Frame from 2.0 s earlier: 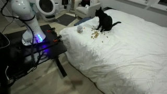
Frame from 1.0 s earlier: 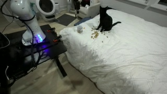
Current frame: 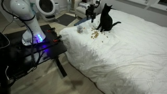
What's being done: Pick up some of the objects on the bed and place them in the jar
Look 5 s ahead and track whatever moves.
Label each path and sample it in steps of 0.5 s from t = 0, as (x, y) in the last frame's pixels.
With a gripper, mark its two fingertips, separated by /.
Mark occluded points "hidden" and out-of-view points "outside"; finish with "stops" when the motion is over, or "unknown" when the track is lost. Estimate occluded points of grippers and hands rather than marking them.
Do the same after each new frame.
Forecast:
gripper: (92, 22)/(88, 20) (96, 25)/(91, 23) (97, 29)/(93, 27) (96, 32)/(92, 28) (94, 33)/(92, 30) (94, 36)/(92, 32) (95, 37)/(92, 34) (94, 39)/(92, 35) (93, 40)/(92, 36) (93, 40)/(92, 37) (93, 39)/(93, 38)

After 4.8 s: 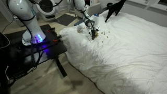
brown pet treat: (92, 38) (92, 38) hidden hidden (90, 32) (88, 36) (86, 38) stops
gripper: (93, 39)/(93, 38) (93, 39)/(93, 39) (93, 38)/(93, 38) (92, 35)/(92, 35) (91, 32)/(91, 32) (90, 33)/(90, 31) (90, 34)/(89, 30) (87, 36)/(86, 32) (87, 37)/(86, 33) (86, 38)/(85, 34) (87, 39)/(86, 35)

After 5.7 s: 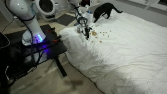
brown pet treat: (86, 38) (87, 38) (88, 39) (88, 38) (89, 35) (87, 30) (84, 26) (81, 25) stops
gripper: (87, 39)/(86, 36) (88, 40)/(87, 37) (88, 39)/(88, 39) (88, 39)/(88, 39) (89, 36)/(88, 36) (89, 30)/(88, 30) (84, 27)/(84, 26) (81, 25)/(81, 25) (79, 24)/(79, 24) stops

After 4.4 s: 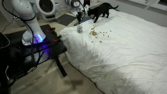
brown pet treat: (79, 23) (79, 24) (79, 25) (79, 25) (79, 28) (79, 31) stops
gripper: (80, 24)/(79, 24) (79, 24)/(79, 24) (80, 26)/(79, 25) (79, 26)/(79, 26) (80, 27)/(79, 26) (81, 27)/(79, 25) (81, 25)/(80, 25) (81, 24)/(81, 24) (83, 24)/(82, 24) (80, 27)/(80, 27) (77, 31)/(77, 30)

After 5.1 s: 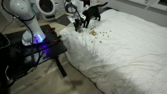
gripper: (77, 31)/(76, 31) (78, 33)/(75, 30) (79, 32)/(74, 29) (80, 33)/(75, 31) (82, 34)/(77, 32) (82, 34)/(77, 33) (82, 33)/(77, 33) (81, 34)/(78, 33) (82, 33)/(78, 33) (81, 33)/(79, 33) (80, 33)/(80, 33)

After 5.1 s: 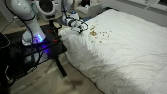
gripper: (80, 34)/(80, 34) (82, 33)/(82, 33) (83, 30)/(82, 30) (82, 28)/(82, 27) (82, 25)/(81, 25) (80, 24)/(80, 24) (79, 24)/(79, 24) (78, 24)/(78, 24) (79, 25)/(79, 25) (80, 25)/(80, 25) (81, 26)/(81, 26)

